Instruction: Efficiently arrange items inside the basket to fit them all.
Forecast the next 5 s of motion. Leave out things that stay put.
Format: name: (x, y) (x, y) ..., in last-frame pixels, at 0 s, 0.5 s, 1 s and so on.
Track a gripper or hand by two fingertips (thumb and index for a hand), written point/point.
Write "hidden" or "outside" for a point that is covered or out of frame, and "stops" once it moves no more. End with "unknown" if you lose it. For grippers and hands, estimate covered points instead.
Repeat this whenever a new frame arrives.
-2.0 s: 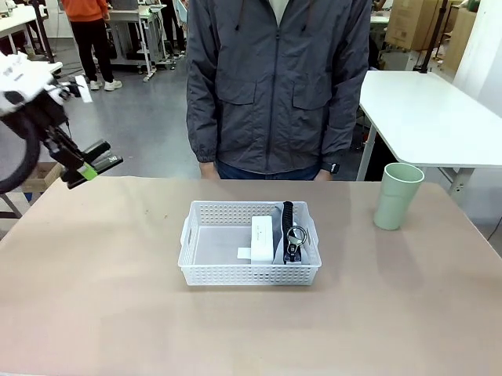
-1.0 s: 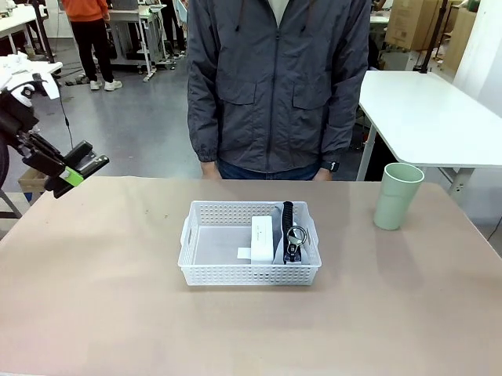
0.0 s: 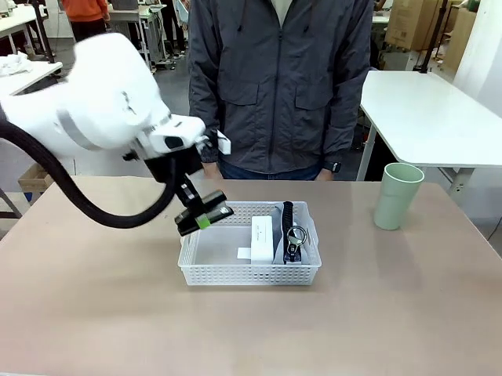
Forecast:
black stapler: (204, 213) (214, 228) (224, 243) (224, 242) (224, 243) (224, 244) (224, 244) (231, 246) (246, 244) stops
hand on the left: (223, 186)/(217, 196) (222, 186)/(216, 196) (221, 186)/(215, 196) (224, 184)/(218, 193) (230, 179)/(224, 189) (235, 174)/(230, 184) (210, 196)/(219, 215) (208, 225)/(219, 247) (218, 218)/(236, 242) (214, 177)/(224, 190) (212, 180)/(204, 190)
hand on the right: (315, 187)/(319, 197) (314, 187)/(319, 197) (314, 187)/(318, 197) (307, 183)/(311, 194) (297, 176)/(299, 188) (286, 168)/(287, 182) (234, 176)/(234, 196) (220, 199)/(224, 224) (228, 194)/(233, 218) (245, 169)/(243, 185) (279, 180)/(285, 190)
robot's left gripper: (205, 224)/(200, 217) (220, 237)/(216, 229) (226, 254)/(222, 246) (226, 254)/(218, 240) (229, 249)/(218, 231) (210, 187)/(207, 183) (104, 109)/(112, 136) outside outside/(23, 210) outside/(12, 199) outside/(12, 199)

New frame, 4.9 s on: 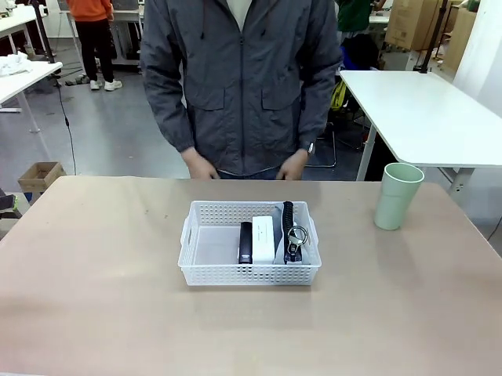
hand on the left: (218, 179)/(210, 189) (186, 184)/(181, 194) (185, 185)/(181, 195) (181, 186)/(177, 195) (185, 186)/(180, 195) (198, 186)/(194, 195) (207, 185)/(202, 195) (214, 184)/(208, 194) stops
hand on the right: (277, 179)/(284, 189) (286, 185)/(291, 196) (285, 186)/(290, 196) (285, 186)/(289, 196) (284, 186)/(289, 197) (299, 186)/(304, 197) (305, 186)/(310, 197) (307, 185)/(312, 195) stops
robot's right gripper: outside outside outside (470, 201)/(475, 198) (462, 215)/(457, 228) (457, 205)/(449, 220) (433, 209)/(425, 229) (416, 215)/(409, 235) (408, 207)/(401, 227) (396, 216)/(390, 234) (395, 206)/(385, 221)

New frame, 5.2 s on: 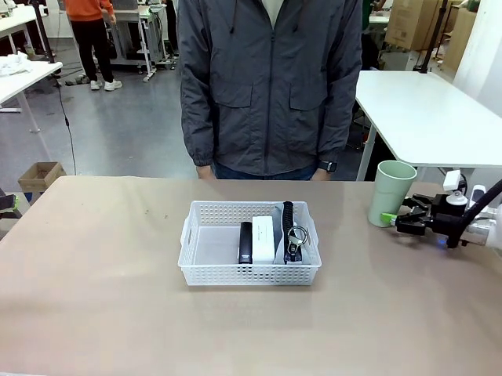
light green cup: (391, 193) (388, 192) (386, 191) (386, 192) (386, 193) (406, 169) (428, 181) (425, 178) (402, 163) (342, 176) (301, 202)
robot's right gripper: (392, 201)/(381, 215) (380, 194)/(370, 209) (380, 181)/(371, 194) (372, 184)/(370, 188) (374, 183)/(370, 192) (395, 151)/(391, 163) (408, 174)/(411, 182) (410, 175)/(413, 184) (396, 152)/(388, 162) (334, 175)/(313, 191) (295, 228)/(255, 237)

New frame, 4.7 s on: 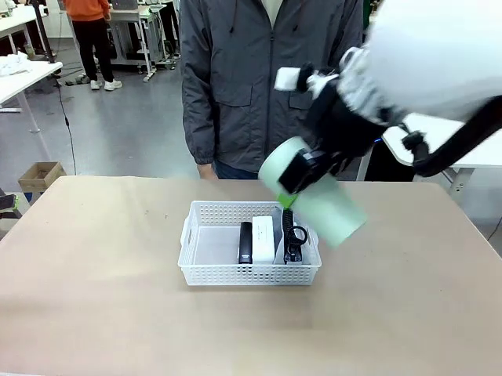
light green cup: (311, 191) (294, 210) (277, 229) (254, 232) (229, 230) (210, 230) (212, 231) (214, 234) (215, 239) stops
robot's right gripper: (312, 192)/(281, 204) (285, 233)/(244, 242) (288, 231)/(246, 235) (258, 230)/(217, 226) (235, 227)/(199, 221) (226, 230)/(192, 225) (232, 232)/(198, 227) (232, 235)/(199, 228) (233, 241)/(201, 235) (235, 240)/(199, 233) (236, 231)/(199, 224)

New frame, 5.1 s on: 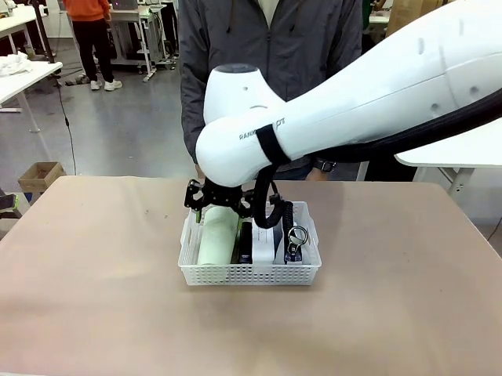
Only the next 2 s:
robot's right gripper: (238, 226)/(201, 219) (280, 185)/(242, 169) (363, 178)/(349, 140) (415, 205)/(417, 164) (415, 205)/(416, 163)

